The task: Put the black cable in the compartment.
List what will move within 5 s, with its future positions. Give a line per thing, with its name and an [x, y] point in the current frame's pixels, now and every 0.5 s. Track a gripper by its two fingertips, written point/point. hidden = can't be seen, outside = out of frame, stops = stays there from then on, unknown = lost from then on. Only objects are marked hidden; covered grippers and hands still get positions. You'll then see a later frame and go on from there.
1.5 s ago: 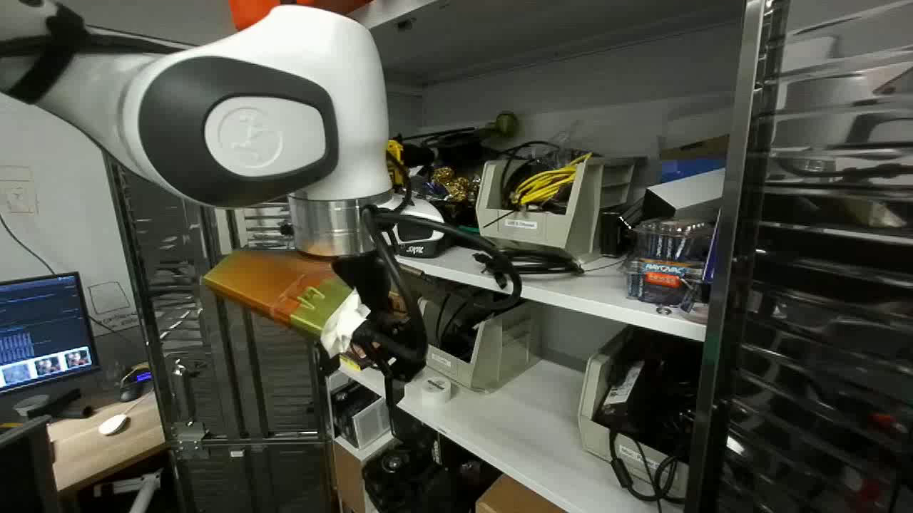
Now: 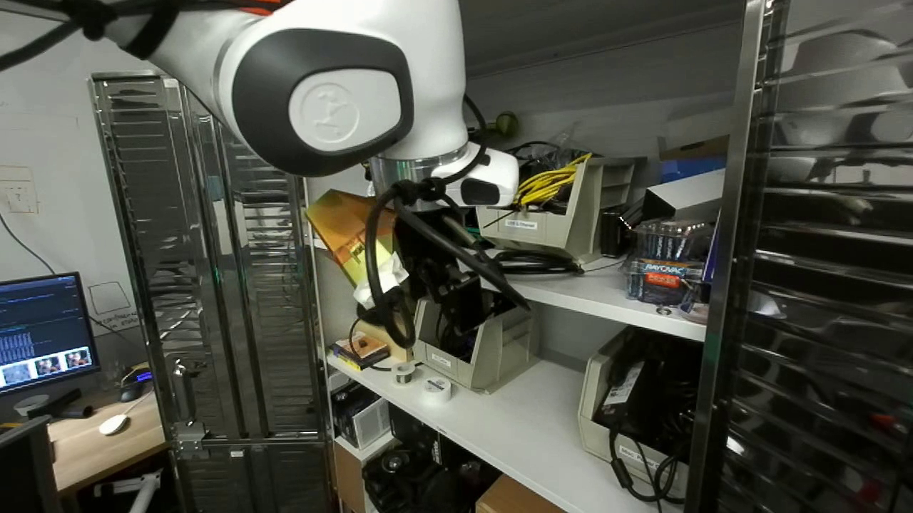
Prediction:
bundled black cable: [528, 264] [528, 264] [528, 264] [527, 264] [525, 265] [514, 265] [499, 266] [493, 244] [499, 197] [505, 150] [527, 148]
gripper: [459, 342]/[421, 301] [499, 301]/[468, 260] [538, 288]/[511, 251] [561, 284]/[534, 250] [554, 284]/[540, 270] [547, 281]/[543, 278] [526, 281]/[522, 278] [516, 269]/[512, 265] [529, 197]/[524, 193] [533, 149]/[528, 146] [556, 151]/[552, 149]

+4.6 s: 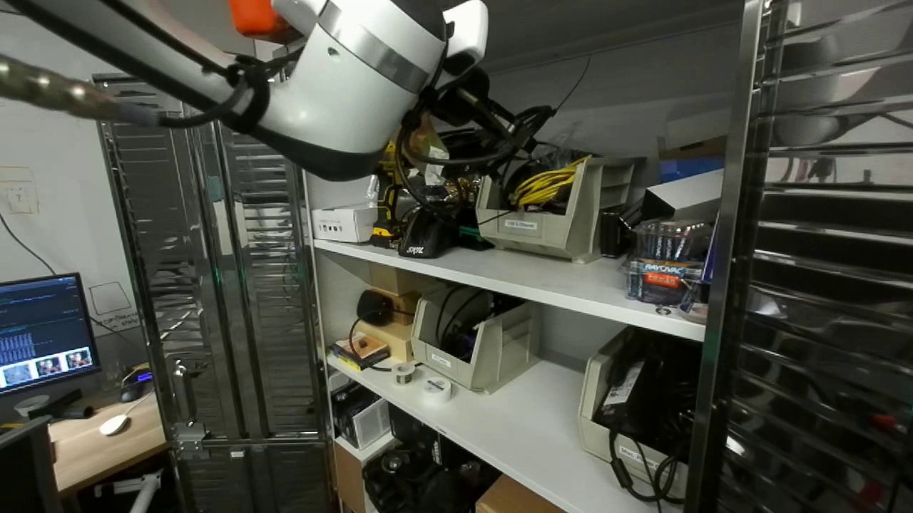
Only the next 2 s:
bundled black cable: [506, 141] [532, 151] [542, 165] [542, 172] [542, 172]
gripper: [532, 147]/[527, 145] [562, 154]/[558, 152] [568, 165]/[564, 163] [573, 161]/[553, 154] [530, 192]/[498, 179]

